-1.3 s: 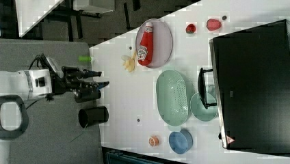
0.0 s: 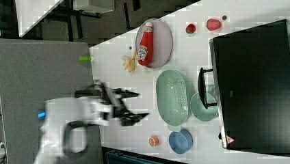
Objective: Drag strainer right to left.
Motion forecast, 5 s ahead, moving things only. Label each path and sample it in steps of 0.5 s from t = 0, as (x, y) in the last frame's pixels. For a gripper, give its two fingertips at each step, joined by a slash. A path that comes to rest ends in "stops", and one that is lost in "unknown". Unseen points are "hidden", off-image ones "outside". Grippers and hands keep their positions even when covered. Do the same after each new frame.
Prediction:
green oval strainer: (174, 98) (174, 98) (173, 97) (171, 96) (165, 98) (154, 102) (143, 105) (136, 103) (130, 102) (124, 100) (122, 101)
black robot gripper: (139, 94)/(149, 114) (158, 89)/(164, 107) (166, 86)/(170, 103) (165, 85)/(169, 103) (160, 86)/(162, 104) (150, 90)/(151, 107) (140, 94)/(141, 110) (133, 93)/(134, 108) (127, 92)/(128, 107) (121, 91)/(122, 105) (121, 93)/(123, 107)

